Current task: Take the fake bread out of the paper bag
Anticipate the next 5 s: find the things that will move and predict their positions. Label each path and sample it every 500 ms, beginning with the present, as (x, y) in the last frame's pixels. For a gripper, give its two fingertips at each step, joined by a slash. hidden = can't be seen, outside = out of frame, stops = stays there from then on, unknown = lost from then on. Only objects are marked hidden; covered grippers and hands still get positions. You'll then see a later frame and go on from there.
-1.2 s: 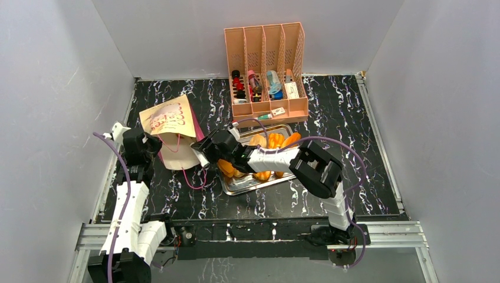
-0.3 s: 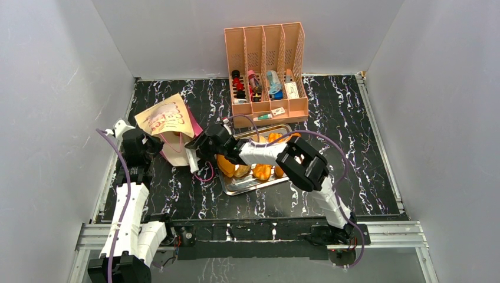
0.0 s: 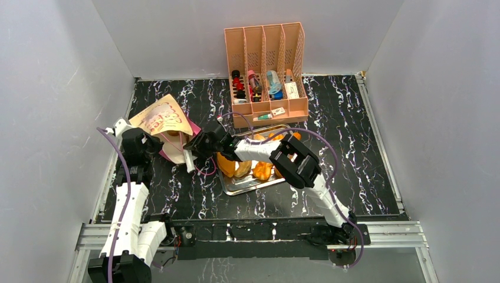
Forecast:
tan and pink paper bag: (166, 129) (168, 130) (171, 130) (171, 128) (172, 126) (169, 125) (170, 123) (174, 122) (179, 115) (183, 107) (183, 103)
fake bread slice: (173, 132) (177, 134) (182, 140) (188, 147) (192, 151) (198, 145) (214, 144) (237, 146) (246, 147) stops
metal tongs: (185, 149) (191, 152) (201, 158) (212, 168) (220, 174) (229, 172) (244, 172) (261, 175) (267, 178) (270, 179) (274, 178)
robot's left gripper: (158, 139)/(158, 139) (158, 140)/(158, 140) (156, 138)/(156, 138) (155, 137)/(155, 137) (154, 134)/(154, 134) (152, 132)/(152, 132) (152, 130)/(152, 130) (154, 123)/(154, 123) (158, 118)/(158, 118) (163, 116)/(163, 116) (168, 121)/(168, 121)
robot's right gripper: (184, 148)/(187, 150) (191, 152)/(194, 154) (198, 156)/(201, 158) (214, 171)/(215, 171) (220, 176)/(221, 176) (230, 171)/(230, 172) (253, 176)/(254, 177) (264, 177)/(265, 177) (266, 179)/(270, 182) (271, 178)/(275, 181) (275, 177)/(279, 179)

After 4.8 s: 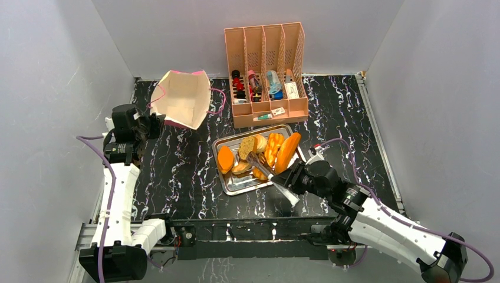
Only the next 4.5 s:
tan and pink paper bag: (183, 102) (183, 105) (184, 107) (186, 111) stops
metal tongs: (273, 179) (276, 176) (282, 165) (293, 148) (312, 128) (322, 129) (323, 133) (320, 136) stops
robot's left gripper: (164, 116)/(164, 116) (169, 123)/(169, 123) (170, 126)/(170, 126) (172, 130)/(172, 130) (175, 130)/(175, 128) (174, 127)/(173, 113) (165, 117)/(166, 101) (132, 116)/(137, 100) (124, 132)/(130, 115) (122, 145)/(132, 132)
robot's right gripper: (272, 179)/(277, 181) (275, 175)/(280, 178) (281, 166)/(285, 168) (292, 147)/(298, 150) (311, 124)/(317, 127) (325, 120)/(331, 124) (324, 123)/(330, 128) (319, 124)/(330, 132) (317, 104)/(336, 115) (308, 109)/(328, 120)

